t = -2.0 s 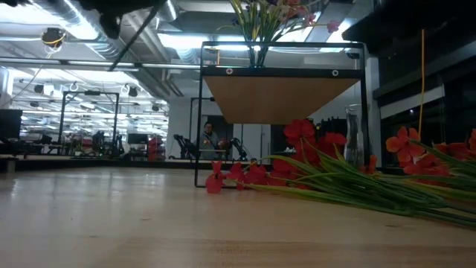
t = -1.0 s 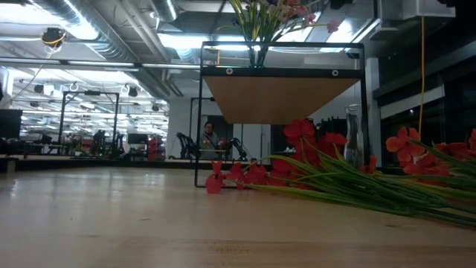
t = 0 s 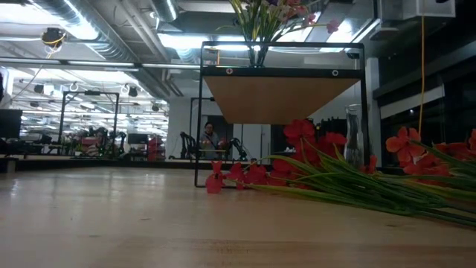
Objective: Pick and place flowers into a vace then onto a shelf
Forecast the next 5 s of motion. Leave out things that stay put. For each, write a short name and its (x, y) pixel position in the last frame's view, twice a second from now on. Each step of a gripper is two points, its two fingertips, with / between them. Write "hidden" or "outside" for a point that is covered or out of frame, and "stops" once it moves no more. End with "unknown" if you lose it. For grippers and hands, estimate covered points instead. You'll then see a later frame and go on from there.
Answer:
blue flower bunch: hidden hidden hidden (268, 7) (291, 6) (335, 7) (361, 6) (357, 13) (355, 36) (356, 56) (356, 70)
robot's left gripper: outside outside outside outside outside outside (189, 18)/(189, 18) stops
robot's right gripper: outside outside outside outside outside outside (356, 15)/(356, 16) (351, 35)/(351, 35) (348, 53)/(348, 53) (349, 72)/(350, 72) (350, 78)/(351, 79)

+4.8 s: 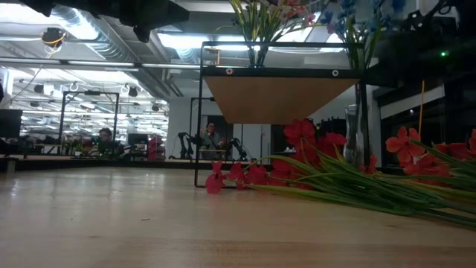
blue flower bunch: (357, 65) (354, 77) (348, 87) stops
robot's left gripper: (189, 18)/(189, 18) (189, 18)/(189, 18) (189, 18)/(189, 18) (189, 18)/(189, 18) (188, 45)/(188, 45) (191, 60)/(191, 60) (197, 74)/(197, 74) (199, 77)/(199, 77) stops
robot's right gripper: (350, 78)/(351, 78) (348, 79)/(351, 81) (348, 80)/(352, 84) (361, 84)/(365, 87) (371, 88)/(373, 94) (373, 97)/(373, 99) (378, 90)/(378, 90) (394, 64)/(394, 64) (396, 26)/(396, 26) (383, 66)/(389, 76) (351, 88)/(370, 107)

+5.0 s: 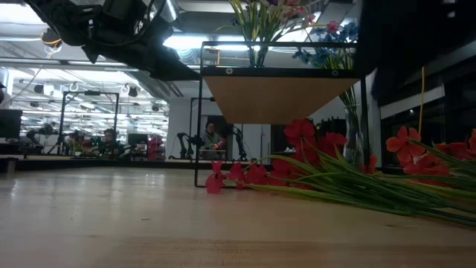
red flower bunch: (350, 180) (350, 180) (349, 180) (340, 181) (332, 182) (311, 161) (299, 77) (331, 30) (364, 4) hidden hidden
robot's right gripper: (351, 88)/(370, 107) (329, 135)/(354, 142) (335, 161)/(360, 161) (320, 209)/(348, 201) (308, 208)/(323, 205) (294, 194)/(295, 194) (274, 104)/(275, 105) (267, 37)/(268, 38) outside outside outside

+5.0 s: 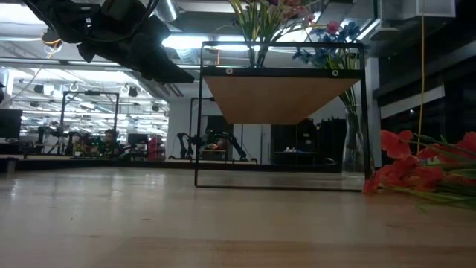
red flower bunch: hidden hidden hidden hidden (405, 7) (390, 6) (379, 7) (368, 9) (358, 11) (355, 23) (354, 39)
robot's right gripper: outside outside outside outside outside outside outside outside (348, 3)/(349, 4) (357, 25)/(357, 26) (347, 36)/(348, 37)

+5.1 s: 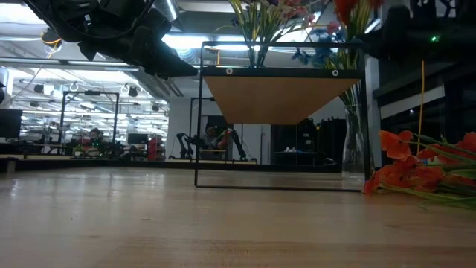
red flower bunch: (353, 42) (351, 49) (349, 57) (348, 62) (348, 65) stops
robot's left gripper: (197, 73)/(196, 73) (196, 73)/(196, 73) (196, 73)/(196, 73) (196, 73)/(196, 73) (196, 73)/(196, 73) (196, 73)/(196, 73) (198, 67)/(198, 67) (194, 53)/(194, 53) stops
robot's right gripper: (346, 39)/(347, 41) (340, 58)/(345, 64) (334, 67)/(340, 69) (335, 64)/(342, 65) (346, 70)/(350, 73) (366, 69)/(366, 75) (376, 76)/(375, 79) (403, 63)/(403, 63) outside outside outside

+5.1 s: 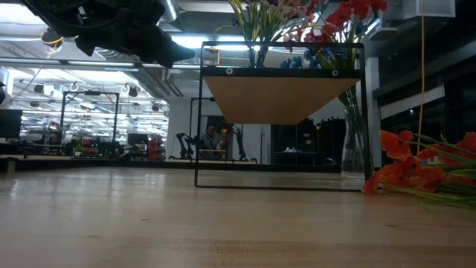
orange flower bunch: (433, 170) (433, 170) (433, 170) (431, 171) (433, 173) (434, 174) (432, 173) (418, 162) (416, 93) (387, 19) hidden
robot's left gripper: (193, 55)/(193, 55) (193, 55)/(193, 55) (193, 57)/(192, 57) (190, 63)/(190, 63) stops

